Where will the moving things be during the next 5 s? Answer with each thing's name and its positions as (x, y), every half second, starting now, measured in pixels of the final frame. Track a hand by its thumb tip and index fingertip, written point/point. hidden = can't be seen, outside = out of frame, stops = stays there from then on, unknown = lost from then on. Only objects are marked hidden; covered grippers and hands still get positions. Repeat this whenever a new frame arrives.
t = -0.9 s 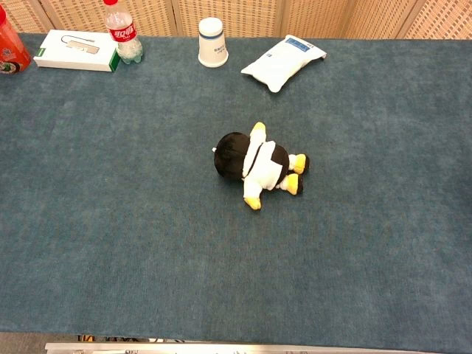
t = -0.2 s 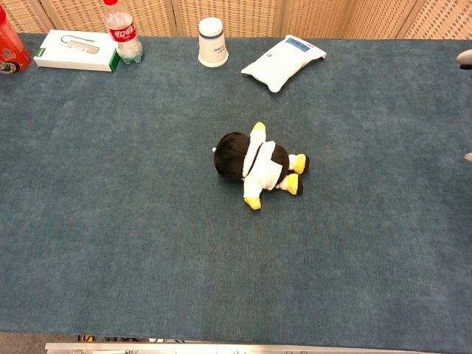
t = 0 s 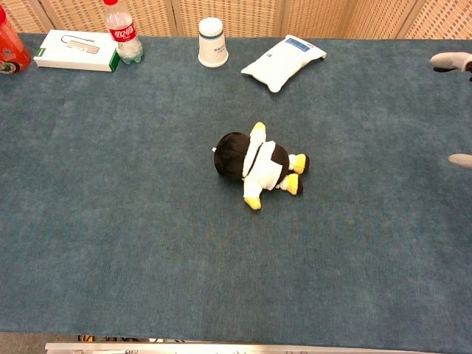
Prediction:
five-fingered robot hand: (451, 158)/(433, 60) (361, 181)/(328, 94) (280, 154)/(268, 98) (232, 175)/(224, 119) (205, 187)/(198, 133) (209, 186)/(203, 133) (209, 181)/(204, 127) (187, 190)/(183, 137) (202, 191)/(195, 136) (195, 182)/(190, 127) (214, 180)/(208, 123)

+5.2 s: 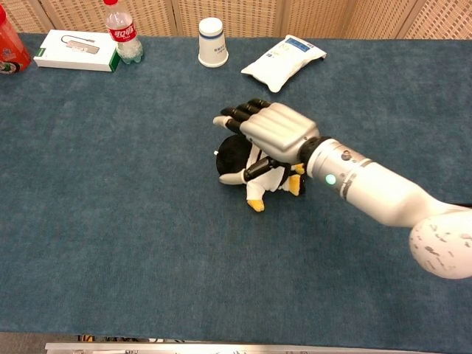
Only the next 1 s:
five-fingered robot hand: (221, 179)/(215, 121) (348, 139)/(330, 54) (459, 138)/(468, 28)

